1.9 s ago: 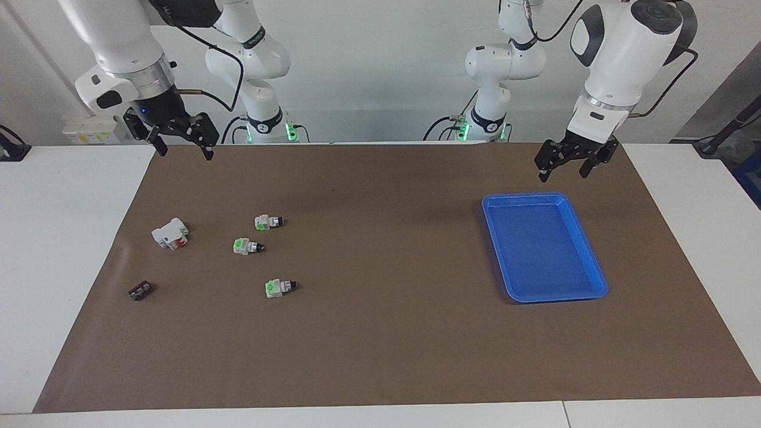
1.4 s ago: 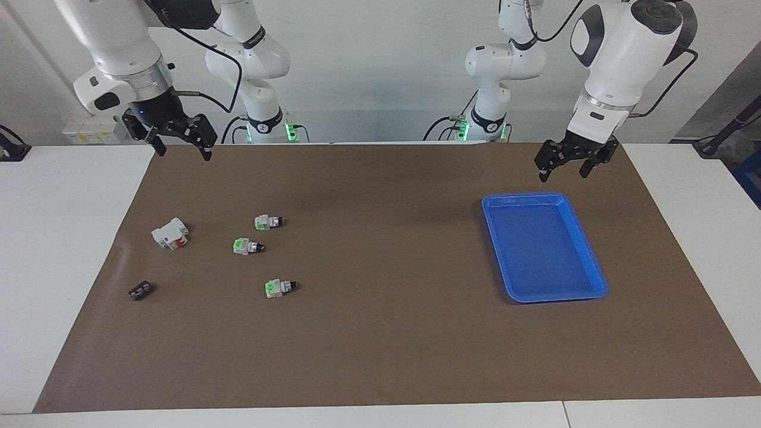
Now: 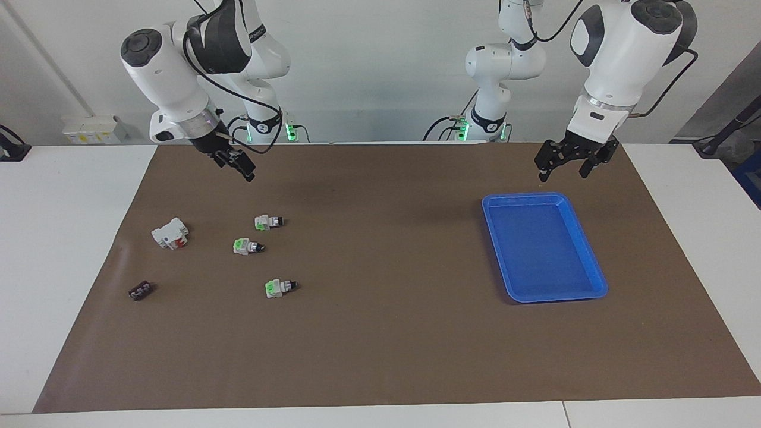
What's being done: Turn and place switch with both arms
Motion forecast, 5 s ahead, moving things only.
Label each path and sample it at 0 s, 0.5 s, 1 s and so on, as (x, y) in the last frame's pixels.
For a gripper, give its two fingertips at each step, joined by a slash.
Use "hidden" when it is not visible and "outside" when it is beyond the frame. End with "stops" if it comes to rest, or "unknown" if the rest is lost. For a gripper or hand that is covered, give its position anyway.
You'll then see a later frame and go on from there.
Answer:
green and white rotary switch: (269, 222) (269, 222) (269, 222) (269, 222) (269, 222) (269, 222) (280, 217) (332, 205) (365, 182) (394, 161) (413, 146)
robot's right gripper: (225, 166)/(251, 179) (224, 186)/(258, 174) (231, 206)/(249, 180) (256, 219)/(261, 195) (263, 233)/(266, 209) (267, 232)/(268, 220) (280, 227)/(278, 219) (330, 216)/(329, 208) (364, 193)/(363, 184) (393, 172)/(394, 163) (411, 158)/(412, 149)

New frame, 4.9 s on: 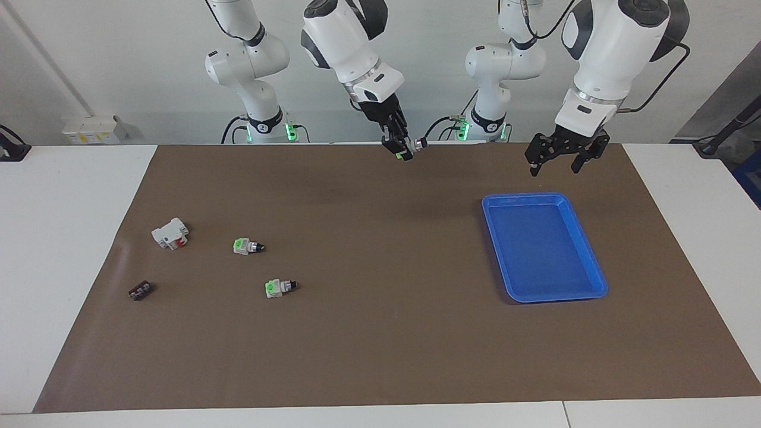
green and white rotary switch: (411, 147) (416, 144) (419, 143) (422, 141) stops
robot's left gripper: (536, 174)/(574, 170) (516, 157)/(551, 156) (483, 150)/(506, 143) (441, 142)/(452, 140) (438, 132)/(445, 132) (436, 128)/(442, 129) (439, 129)/(444, 131) stops
robot's right gripper: (409, 159)/(410, 151) (415, 156)/(416, 147) (415, 156)/(416, 147) (423, 152)/(424, 143) stops

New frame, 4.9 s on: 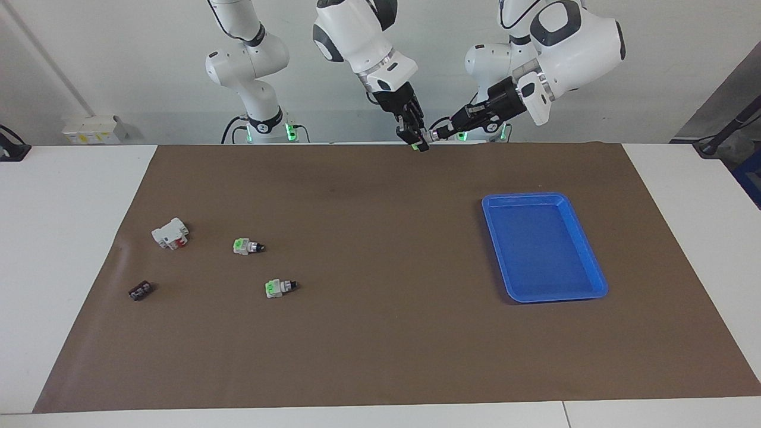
green and white rotary switch: (426, 140) (426, 138) (424, 139) (422, 141) (422, 142) (423, 144) (424, 147) (425, 150) (431, 159) (451, 174) (481, 186)
robot's left gripper: (440, 135)/(442, 135) (441, 133)/(441, 132) (441, 133)/(441, 131) (439, 136)/(438, 132) (440, 137)/(438, 134) (440, 139)/(439, 135) (440, 141)/(438, 138) (441, 143)/(439, 139) (447, 150)/(445, 146) (466, 166)/(464, 163) (499, 179)/(497, 176)
robot's right gripper: (426, 150)/(427, 141) (426, 148)/(427, 139) (426, 148)/(427, 139) (423, 150)/(425, 142) (424, 153)/(425, 144) (424, 154)/(426, 145) (424, 159)/(427, 143) (423, 160)/(427, 136) (421, 158)/(425, 134) (350, 181)/(368, 154) (270, 208)/(304, 183)

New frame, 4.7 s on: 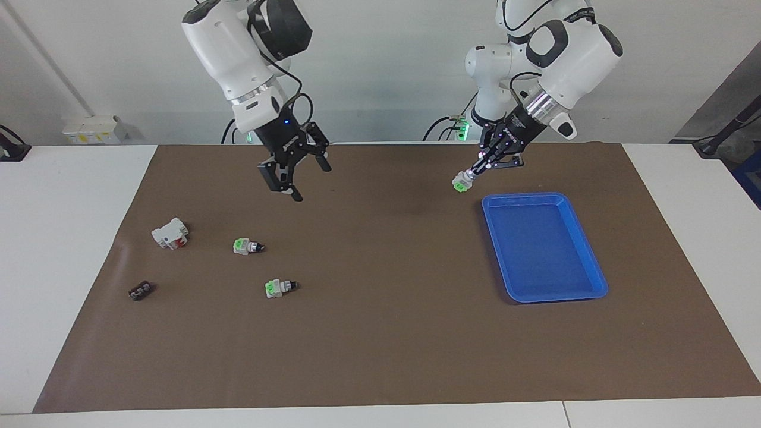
green and white rotary switch: (464, 181) (496, 190) (516, 206) (521, 215) stops
robot's left gripper: (479, 172)/(477, 169) (509, 182)/(508, 179) (528, 198)/(526, 196) (532, 208)/(531, 206) (541, 212)/(533, 193) (568, 200)/(565, 176) (571, 193)/(589, 179) (586, 182)/(623, 177) (590, 171)/(635, 170) (592, 146)/(637, 147) (582, 145)/(626, 146)
robot's right gripper: (301, 200)/(327, 173) (244, 210)/(285, 193) (204, 193)/(249, 192) (150, 147)/(194, 154) (160, 150)/(202, 156) (163, 149)/(206, 155) (156, 149)/(200, 154) stops

